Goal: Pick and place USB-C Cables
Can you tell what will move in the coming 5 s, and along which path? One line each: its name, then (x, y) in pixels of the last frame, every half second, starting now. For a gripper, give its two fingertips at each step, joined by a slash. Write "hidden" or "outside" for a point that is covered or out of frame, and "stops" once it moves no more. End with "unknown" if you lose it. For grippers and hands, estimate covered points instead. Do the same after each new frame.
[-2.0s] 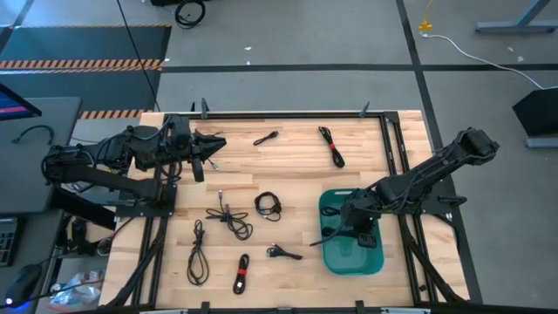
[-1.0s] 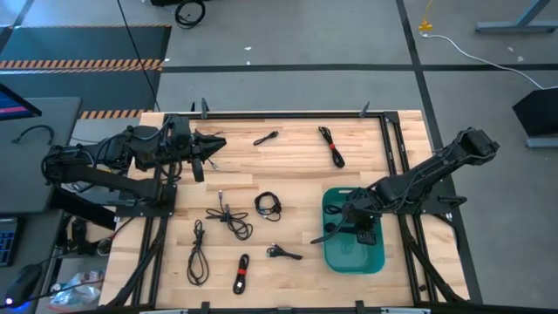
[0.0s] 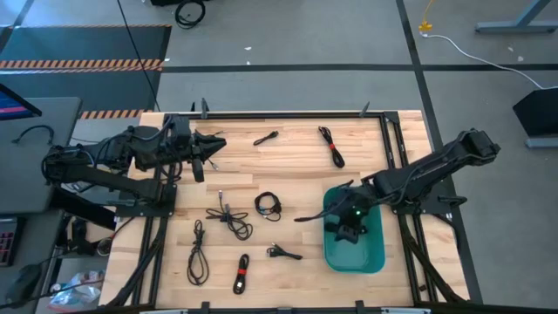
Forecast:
short black bundled cable: (284, 252) (284, 252) (284, 252) (284, 252) (284, 252) (284, 252) (284, 252) (284, 252) (284, 251) (284, 241) (288, 200)
robot's left gripper: (226, 140)/(227, 143) (225, 143)/(226, 146) (225, 145)/(226, 147) (252, 179)/(252, 181) (268, 227)/(268, 229) (280, 242)/(277, 254) (279, 243)/(276, 255) (280, 248)/(278, 259) (280, 245)/(278, 257) (280, 245)/(280, 250) (283, 211)/(284, 216)
robot's right gripper: (335, 241)/(335, 234) (322, 204)/(323, 195) (338, 188)/(341, 179) (311, 188)/(312, 180) (306, 173)/(304, 165) (329, 148)/(325, 140) (338, 151)/(332, 142) (340, 149)/(334, 141) (346, 147)/(339, 139) stops

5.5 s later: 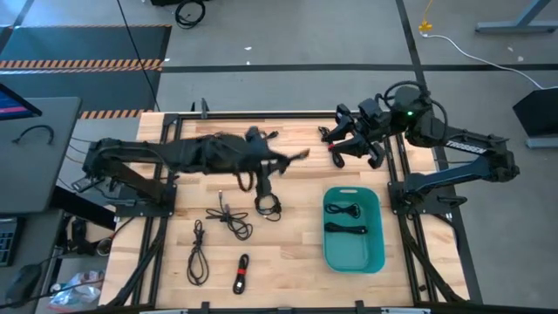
short black bundled cable: (292, 159) (289, 154) (285, 148) (282, 143) (282, 144) (291, 139) (304, 131) hidden hidden (350, 220) (356, 225)
robot's left gripper: (288, 157)/(289, 163) (281, 137)/(283, 142) (282, 137)/(283, 142) (282, 137)/(284, 141) (283, 137)/(284, 142) (284, 145)/(284, 159) (278, 173)/(277, 186) (278, 161)/(279, 173) (278, 155)/(279, 167) stops
robot's right gripper: (327, 148)/(321, 139) (300, 140)/(296, 130) (290, 138)/(288, 123) (283, 143)/(280, 127) (279, 135)/(279, 134) (280, 132)/(280, 131) (308, 132)/(308, 131) (342, 188)/(342, 188) (348, 214)/(348, 213) (340, 223)/(340, 222) (350, 230)/(350, 229)

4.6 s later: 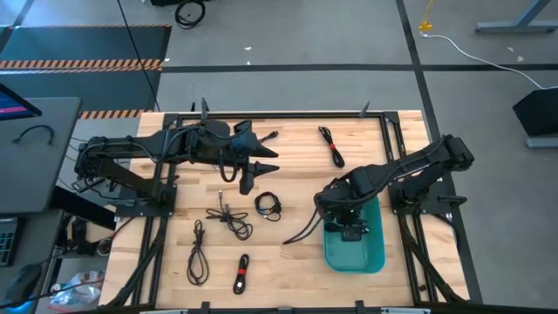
robot's left gripper: (278, 156)/(279, 167) (278, 156)/(279, 167) (278, 156)/(279, 167) (278, 156)/(279, 167) (277, 156)/(279, 167) (277, 156)/(279, 167) (276, 157)/(278, 168) (253, 136)/(259, 145) (245, 117)/(250, 125) (256, 128)/(259, 135) (257, 132)/(260, 139)
robot's right gripper: (342, 224)/(342, 223) (350, 230)/(349, 229) (348, 228)/(348, 227) (343, 224)/(343, 223) (343, 225)/(341, 220) (347, 221)/(345, 216) (329, 214)/(328, 209) (320, 182)/(319, 176) (304, 144)/(304, 137) (302, 125)/(301, 118) (313, 122)/(309, 114)

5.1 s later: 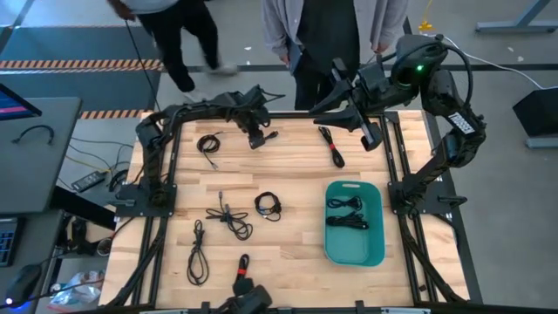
small thin black cable: (266, 138) (266, 138) (266, 138) (266, 138) (273, 144) (276, 147) stops
robot's left gripper: (260, 132)/(262, 139) (264, 134)/(268, 142) (262, 138)/(266, 146) (265, 142)/(266, 144) (281, 134)/(284, 141) (277, 137)/(277, 148) (273, 141)/(273, 151) (271, 142)/(271, 151) (267, 146)/(267, 154) (267, 147)/(267, 148) (268, 146)/(268, 146)
robot's right gripper: (315, 122)/(311, 113) (318, 123)/(313, 114) (322, 132)/(317, 123) (322, 131)/(317, 123) (324, 134)/(318, 125) (330, 139)/(323, 132) (332, 142)/(325, 134) (332, 142)/(325, 134) (333, 141)/(326, 133) (334, 140)/(326, 132) (341, 140)/(333, 132)

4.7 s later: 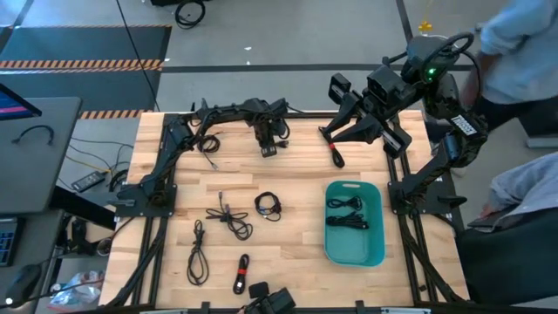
small thin black cable: (276, 143) (282, 147) (292, 147) (279, 116) (271, 115) (268, 118) (273, 116) (291, 124) (315, 154) (340, 184) (353, 204)
robot's left gripper: (266, 146)/(267, 147) (273, 150)/(273, 150) (283, 149)/(283, 150) (274, 124)/(275, 124) (266, 120)/(266, 121) (263, 125)/(263, 125) (264, 124)/(264, 125) (269, 126)/(270, 136) stops
robot's right gripper: (334, 140)/(327, 132) (344, 141)/(336, 133) (340, 123)/(337, 117) (314, 117)/(314, 111) (272, 124)/(271, 113) (264, 129)/(261, 114) (264, 122)/(264, 119) (300, 106)/(300, 102) (338, 139)/(339, 136) (358, 165)/(359, 162) (350, 197)/(351, 195)

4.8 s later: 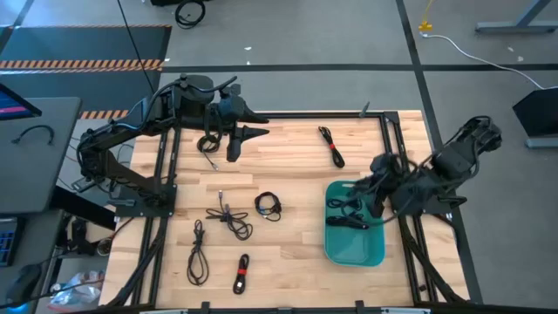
small thin black cable: (354, 202) (351, 205) (348, 208) (347, 211) (346, 210) (346, 211) (346, 213) (346, 215) hidden hidden hidden
robot's right gripper: (354, 187)/(355, 185) (347, 201)/(348, 200) (347, 200)/(348, 199) (346, 203)/(348, 203) (345, 198)/(347, 197) (349, 194)/(351, 194) (362, 211)/(365, 211) (376, 201)/(378, 200) (367, 198)/(368, 195) (359, 208)/(359, 205) (352, 209)/(351, 206)

